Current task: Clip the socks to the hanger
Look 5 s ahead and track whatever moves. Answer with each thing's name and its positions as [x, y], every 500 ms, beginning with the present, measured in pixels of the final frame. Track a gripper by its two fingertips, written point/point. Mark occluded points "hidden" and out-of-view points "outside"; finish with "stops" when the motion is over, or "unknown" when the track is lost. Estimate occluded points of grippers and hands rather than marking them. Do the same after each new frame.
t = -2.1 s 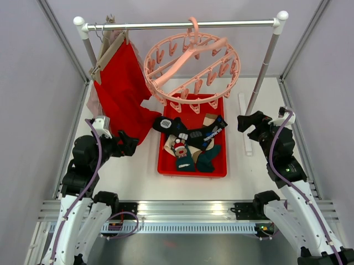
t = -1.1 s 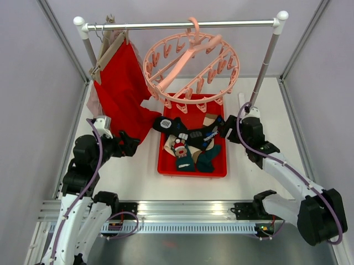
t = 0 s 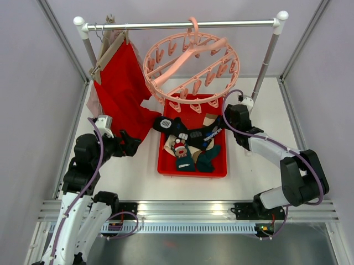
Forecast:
black patterned sock: [190, 132] [190, 132] [190, 132] [190, 132] [191, 132] [193, 131] [196, 137] [195, 147] [196, 150] [196, 149] [193, 149]
robot's left gripper: [124, 138]/[140, 140] [124, 139]/[140, 140] [124, 139]/[140, 140] [124, 139]/[140, 140] [124, 138]/[140, 140] [138, 133]/[150, 140] [167, 125]/[176, 137] [189, 122]/[196, 136] [205, 131]/[207, 142] [207, 136]/[207, 136] [198, 136]/[198, 136]
robot's right gripper: [222, 118]/[230, 120] [221, 118]/[228, 121] [221, 120]/[228, 122] [221, 122]/[229, 124] [225, 123]/[225, 123] [226, 115]/[226, 115] [216, 120]/[216, 120] [212, 129]/[212, 129] [212, 129]/[212, 129] [211, 129]/[211, 129] [218, 117]/[229, 109]

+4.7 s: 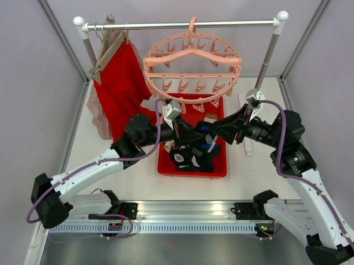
black patterned sock: [196, 149] [190, 149] [187, 150] [187, 150] [187, 150] [186, 150] [189, 149] [189, 146] [190, 143] stops
robot's left gripper: [206, 134]/[206, 134] [192, 137]/[192, 137] [190, 137]/[190, 137] [190, 138]/[190, 138] [190, 138]/[190, 138] [191, 139]/[191, 139] [195, 134]/[195, 134] [198, 127]/[198, 127] stops
robot's right gripper: [211, 128]/[215, 122] [221, 109]/[233, 103] [207, 110]/[220, 103] [200, 108]/[214, 101] [197, 104]/[212, 98] [201, 99]/[211, 95] [202, 99]/[206, 97] stops

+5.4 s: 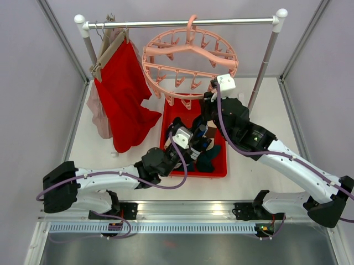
black patterned sock: [192, 142] [192, 141] [192, 140] [192, 139] [191, 139] [191, 139] [185, 138] [163, 128] [150, 124] [155, 130] [157, 127]
pink round clip hanger: [190, 64] [193, 63] [195, 63] [196, 63] [197, 63] [197, 63] [197, 68] [187, 68] [180, 66] [181, 63] [179, 65]
robot's left gripper: [199, 125]/[199, 125] [201, 123]/[201, 123] [200, 121]/[200, 121] [200, 121]/[200, 121] [201, 120]/[201, 120] [201, 118]/[201, 118] [193, 117]/[193, 117] [162, 100]/[162, 100] [153, 96]/[153, 96] [155, 102]/[155, 102] [154, 100]/[156, 101]
robot's right gripper: [201, 99]/[206, 98] [202, 99]/[207, 98] [204, 99]/[209, 98] [205, 99]/[209, 98] [205, 99]/[210, 98] [204, 99]/[211, 98] [202, 101]/[218, 99] [205, 111]/[221, 109] [200, 124]/[215, 121] [186, 141]/[198, 136] [179, 147]/[190, 141]

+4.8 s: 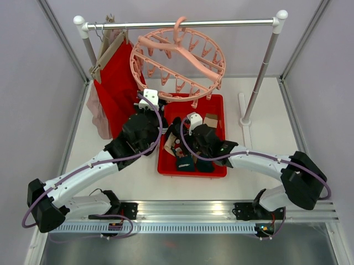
black patterned sock: [157, 127] [158, 126] [160, 126] [164, 126] [166, 132] stops
green reindeer sock: [183, 155] [183, 155] [187, 154] [197, 151] [206, 150] [209, 148] [209, 148] [209, 148] [209, 148] [205, 148] [193, 148]
robot's left gripper: [153, 101]/[155, 101] [154, 100]/[157, 101] [156, 102]/[160, 103] [154, 103]/[166, 105] [152, 107]/[165, 113] [181, 125]/[188, 137] [193, 126]/[198, 138] [196, 126]/[201, 135] [200, 131]/[200, 131] [201, 139]/[201, 139] [195, 136]/[195, 136]
robot's right gripper: [180, 145]/[191, 139] [180, 148]/[188, 144] [184, 143]/[184, 143] [194, 136]/[194, 136] [204, 135]/[204, 135] [211, 131]/[211, 131] [211, 132]/[211, 132] [210, 132]/[210, 132] [209, 132]/[209, 132] [212, 130]/[220, 126] [197, 120]/[209, 112]

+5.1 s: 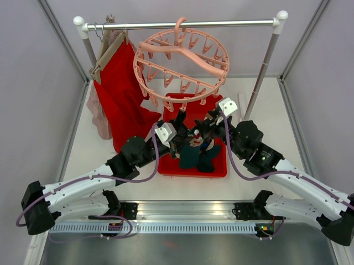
green reindeer sock: [191, 149] [188, 145] [187, 143] [189, 142] [190, 137] [190, 129] [191, 129] stops
robot's left gripper: [194, 136]/[194, 136] [188, 134]/[188, 134] [187, 133]/[187, 133] [190, 131]/[190, 131] [191, 124]/[191, 124] [192, 118]/[192, 118] [193, 119]/[193, 119] [194, 116]/[194, 116] [195, 115]/[195, 115] [194, 114]/[194, 114] [194, 112]/[194, 112]
robot's right gripper: [196, 119]/[208, 111] [200, 108]/[213, 99] [196, 106]/[207, 97] [198, 104]/[204, 99] [199, 102]/[203, 98] stops

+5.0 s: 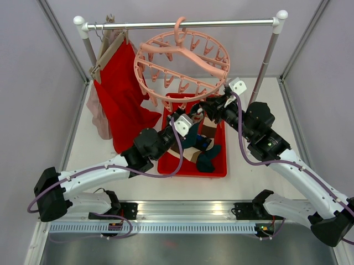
black patterned sock: [165, 133] [163, 132] hidden [153, 129] [153, 129] [153, 129] [152, 129] [151, 132] [153, 133] [158, 132] [162, 133]
green reindeer sock: [192, 126] [189, 125] [166, 124] [155, 125] [153, 124] [153, 124] [154, 124] [161, 126] [178, 129] [192, 127] [193, 126]
dark green sock: [207, 159] [207, 159] [207, 159] [207, 159] [207, 159] [207, 159] [209, 159] [209, 157] [209, 142] [210, 144] [212, 144]
robot's left gripper: [194, 112]/[194, 112] [191, 111]/[191, 111] [168, 101]/[168, 101] [150, 98]/[150, 98] [147, 98]/[147, 98] [148, 99]/[148, 99] [149, 99]/[149, 99] [158, 104]/[158, 104] [168, 111]/[175, 114] [175, 119]/[183, 127] [194, 126]/[200, 135]
robot's right gripper: [201, 101]/[205, 98] [198, 104]/[209, 97] [205, 110]/[219, 102] [208, 125]/[221, 119] [211, 148]/[222, 148] [210, 154]/[220, 155] [211, 155]/[212, 156] [212, 149]/[212, 149] [207, 137]/[207, 137] [212, 138]/[212, 138] [216, 138]/[216, 138]

